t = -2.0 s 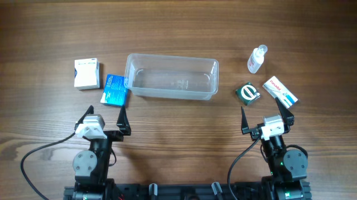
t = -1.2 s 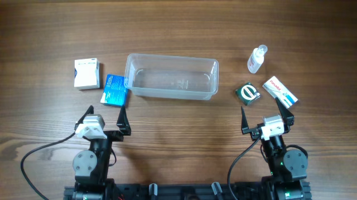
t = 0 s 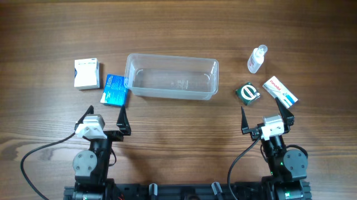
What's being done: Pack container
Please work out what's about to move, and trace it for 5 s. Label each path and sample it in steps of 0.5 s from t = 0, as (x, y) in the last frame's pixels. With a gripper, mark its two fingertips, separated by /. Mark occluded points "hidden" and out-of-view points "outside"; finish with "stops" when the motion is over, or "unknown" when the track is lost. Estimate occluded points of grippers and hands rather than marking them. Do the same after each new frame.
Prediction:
robot's left gripper: (93, 106)/(122, 106) (93, 106)/(122, 106) (93, 106)/(122, 106) (93, 106)/(122, 106) (92, 105)/(122, 105) (80, 97)/(114, 98) (57, 46)/(93, 44) (53, 62)/(82, 57) (67, 69)/(92, 65) (72, 68)/(97, 64) (74, 67)/(100, 64)

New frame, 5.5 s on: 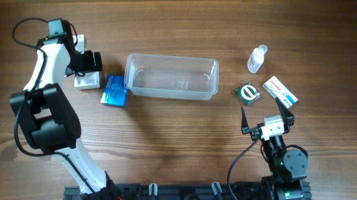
white medicine box: (87, 74) (87, 74) (87, 74) (87, 74) (87, 73) (87, 70) (92, 56) (124, 46) (137, 58) (140, 64) (141, 69)
robot's left gripper: (77, 71)/(102, 67) (77, 74)/(102, 70) (79, 75)/(103, 72) (80, 78)/(104, 74) (84, 77)/(100, 75) (82, 76)/(95, 74) (84, 55)/(100, 54) (121, 49)/(138, 51) (130, 59)/(149, 60) (131, 64)/(148, 65) (135, 73)/(151, 73)

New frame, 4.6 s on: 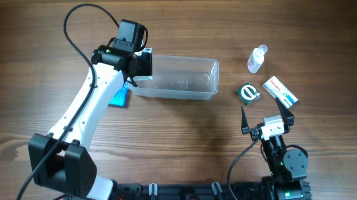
white medicine box: (140, 64) (142, 70) (143, 75) (144, 76) stops
robot's left gripper: (131, 65)/(148, 65) (135, 73)/(150, 74) (135, 74)/(151, 74) (145, 76)/(145, 76) (146, 79)/(146, 79) (139, 71)/(139, 71) (112, 69)/(112, 69) (89, 91)/(106, 88) (91, 84)/(117, 85) (98, 83)/(123, 85) (99, 85)/(124, 88)

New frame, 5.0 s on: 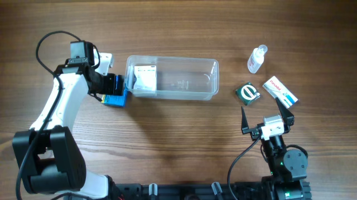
blue medicine box: (114, 91) (114, 91) (114, 91) (114, 91) (113, 91) (110, 90) (105, 79) (121, 57) (167, 63) (174, 72) (172, 76)
robot's left gripper: (99, 85)/(124, 88) (99, 81)/(124, 87) (102, 87)/(126, 91) (104, 87)/(127, 90) (107, 90)/(125, 92) (105, 92)/(122, 94) (93, 80)/(113, 79) (114, 53)/(136, 52) (167, 60)/(187, 62) (166, 72)/(185, 73) (164, 77)/(183, 77)

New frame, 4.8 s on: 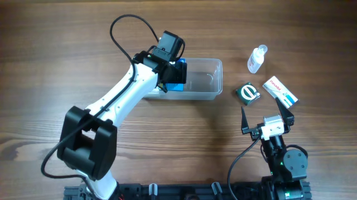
blue medicine box: (172, 75) (171, 78) (172, 80) stops
robot's left gripper: (164, 74)/(183, 75) (163, 79)/(182, 78) (163, 80)/(182, 80) (163, 80)/(182, 80) (172, 81)/(174, 81) (109, 57)/(130, 52) (69, 69)/(98, 56) stops
robot's right gripper: (244, 107)/(275, 98) (244, 107)/(275, 98) (244, 107)/(275, 98) (244, 107)/(275, 98) (244, 107)/(275, 98) (244, 107)/(275, 98) (244, 107)/(275, 98) (243, 108)/(274, 98) (253, 103)/(287, 95) (264, 85)/(299, 77) (275, 83)/(307, 73)

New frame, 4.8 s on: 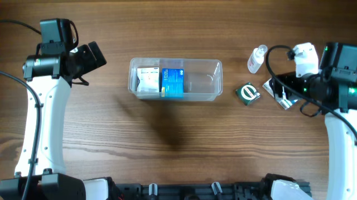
robot's right gripper: (271, 82)/(302, 75) (274, 86)/(301, 72) (283, 91)/(309, 80) (274, 90)/(296, 80) (268, 96)/(287, 85) (269, 93)/(286, 84) (277, 74)/(300, 66) (246, 83)/(267, 76) (235, 97)/(256, 85) (236, 98)/(257, 89) (240, 97)/(257, 93)

